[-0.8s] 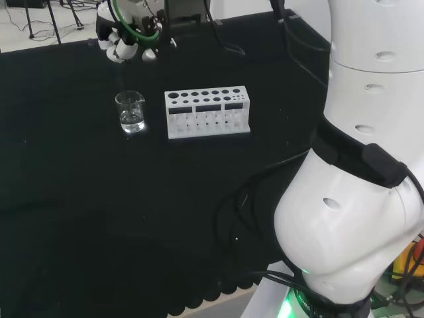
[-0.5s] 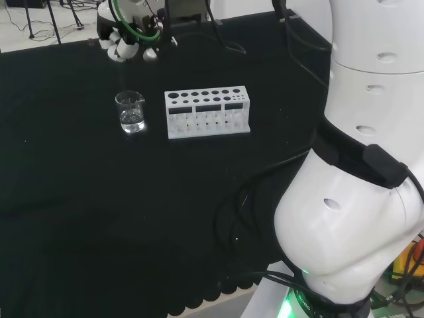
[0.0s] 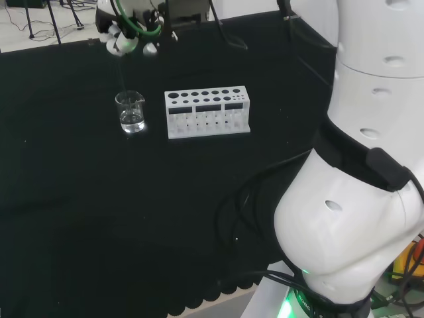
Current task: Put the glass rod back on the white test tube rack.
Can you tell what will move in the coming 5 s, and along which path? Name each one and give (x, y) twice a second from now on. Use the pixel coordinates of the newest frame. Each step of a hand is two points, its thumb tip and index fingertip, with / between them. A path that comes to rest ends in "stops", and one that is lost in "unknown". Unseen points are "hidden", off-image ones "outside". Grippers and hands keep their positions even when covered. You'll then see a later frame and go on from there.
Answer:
clear glass rod: (122, 76) (134, 58) (150, 43) (187, 39) (224, 36) (229, 41) (225, 48) (223, 53) (226, 57) (228, 62) (227, 69)
five-fingered robot hand: (121, 48)/(115, 51) (134, 28)/(128, 29) (153, 11)/(146, 11) (191, 8)/(184, 9) (229, 5)/(223, 6) (233, 10)/(227, 12) (229, 17)/(224, 19) (227, 23)/(222, 25) (230, 26)/(224, 28) (233, 30)/(227, 32) (233, 37)/(226, 39)

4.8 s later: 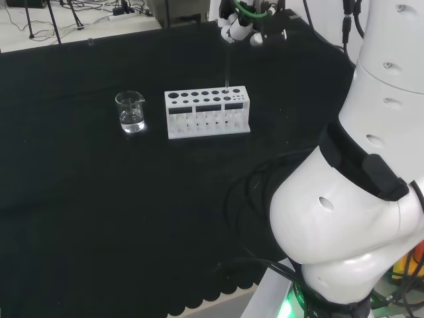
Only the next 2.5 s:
clear glass rod: (228, 67) (227, 71) (225, 76) (225, 79) stops
five-fingered robot hand: (233, 35)/(227, 37) (232, 40)/(226, 42) (230, 45)/(225, 47) (230, 49)/(224, 51) (233, 51)/(226, 52) (235, 51)/(228, 54)

